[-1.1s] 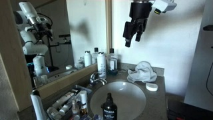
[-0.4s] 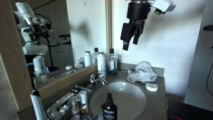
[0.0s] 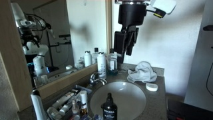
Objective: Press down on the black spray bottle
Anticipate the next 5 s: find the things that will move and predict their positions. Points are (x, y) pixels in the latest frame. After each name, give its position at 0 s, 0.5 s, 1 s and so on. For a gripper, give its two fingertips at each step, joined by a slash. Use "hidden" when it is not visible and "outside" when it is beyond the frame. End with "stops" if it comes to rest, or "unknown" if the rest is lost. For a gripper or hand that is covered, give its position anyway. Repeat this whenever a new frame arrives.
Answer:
gripper: (127, 55)/(120, 62) (117, 70)/(114, 73) (110, 83)/(110, 83) (110, 91)/(109, 92) (111, 94)/(111, 95) (110, 91)/(109, 92) (108, 92)/(108, 93) (108, 92)/(108, 93) (108, 93)/(108, 93) stops

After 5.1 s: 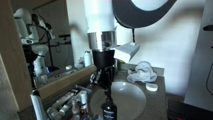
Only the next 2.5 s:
gripper: (108, 94)/(107, 95) (107, 94)/(107, 95) (107, 91)/(107, 92) (100, 79)/(99, 80) (99, 65)/(95, 67) (103, 59)/(91, 65)

